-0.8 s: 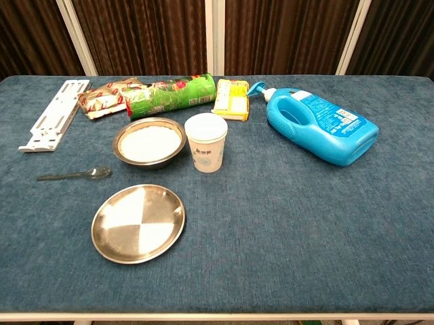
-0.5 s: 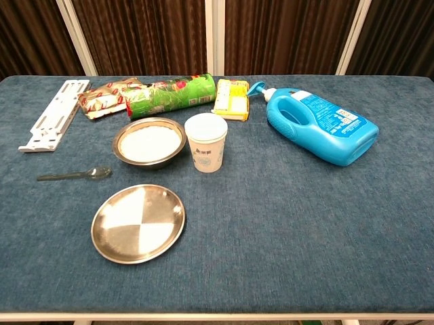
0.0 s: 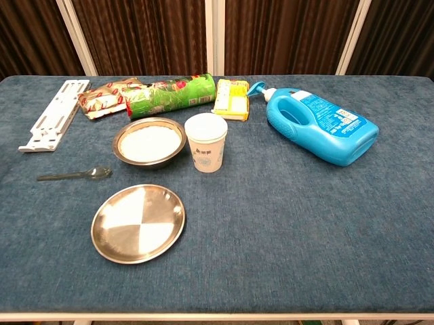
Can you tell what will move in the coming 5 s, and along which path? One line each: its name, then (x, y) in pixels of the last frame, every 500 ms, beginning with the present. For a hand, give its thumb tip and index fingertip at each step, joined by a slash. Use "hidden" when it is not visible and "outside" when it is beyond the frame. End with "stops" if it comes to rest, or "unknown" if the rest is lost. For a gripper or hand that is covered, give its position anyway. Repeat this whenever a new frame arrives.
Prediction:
clear plastic spoon: (77, 175) (77, 175) (77, 175) (77, 175) (77, 175) (73, 172) (65, 160) (92, 125) (116, 110) (122, 120) (131, 129)
left robot hand: outside (26, 159)/(39, 135) (43, 171)/(54, 154) (58, 180)/(66, 170) (61, 181)/(65, 172) (57, 177)/(59, 170) (50, 161)/(53, 155) (74, 121)/(78, 115) (101, 100)/(106, 95) (108, 108)/(114, 102) (118, 119)/(125, 114)

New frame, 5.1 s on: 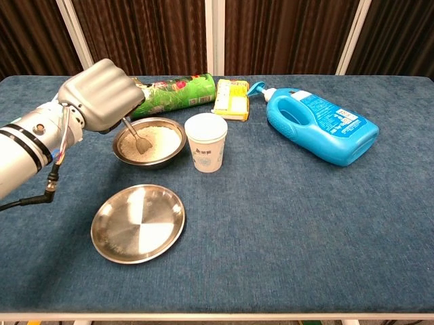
clear plastic spoon: (133, 131) (123, 128) (133, 114) (157, 105) (180, 107) (184, 100) (185, 101) (187, 91) (157, 84) (128, 176) (144, 212)
left robot hand: (120, 122)/(127, 116) (105, 123)/(108, 118) (113, 111)/(116, 105) (138, 100)/(141, 95) (161, 97)/(165, 91) (167, 83)/(172, 78) (171, 83)/(178, 78) (169, 76)/(174, 71) (136, 79)/(143, 73) (113, 169)/(119, 161) (123, 197)/(135, 186)

